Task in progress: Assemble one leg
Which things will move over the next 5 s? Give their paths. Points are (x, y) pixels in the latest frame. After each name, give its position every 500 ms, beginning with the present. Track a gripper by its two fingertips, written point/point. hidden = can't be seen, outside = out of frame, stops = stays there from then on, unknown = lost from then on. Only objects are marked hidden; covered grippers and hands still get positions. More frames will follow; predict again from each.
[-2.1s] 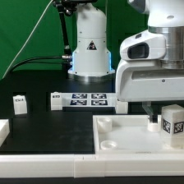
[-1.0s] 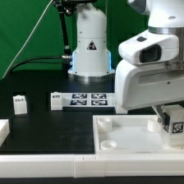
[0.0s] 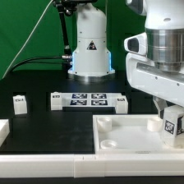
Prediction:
gripper: (168, 120)/(181, 126) (162, 118)/outside (157, 124)/outside (159, 126)/outside (166, 125)/(182, 123) (165, 123)/(182, 126) (168, 121)/(180, 128) (166, 119)/outside (160, 120)/outside (156, 126)/outside (162, 127)/outside

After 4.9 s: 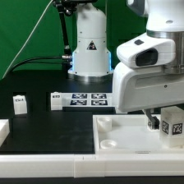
gripper: (158, 128)/outside (165, 126)/(181, 124) (165, 123)/(182, 127) (167, 122)/(177, 129) (164, 120)/(181, 132) (159, 121)/outside (157, 125)/outside (163, 126)/outside (164, 126)/(182, 126) (163, 124)/(177, 129) (169, 123)/(177, 130)

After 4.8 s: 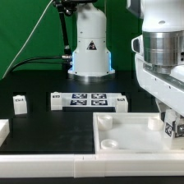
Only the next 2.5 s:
white square table leg with markers: (174, 130) (172, 130) (172, 130) (172, 130) (172, 130) (167, 130)
white square tabletop with corner sockets: (138, 134) (137, 137) (137, 137) (137, 137) (136, 137) (133, 134)
gripper: (168, 123)/(178, 130) (165, 120)/(182, 134) (158, 122)/outside (155, 127)/outside (161, 128)/(182, 125) (163, 125)/(181, 126)

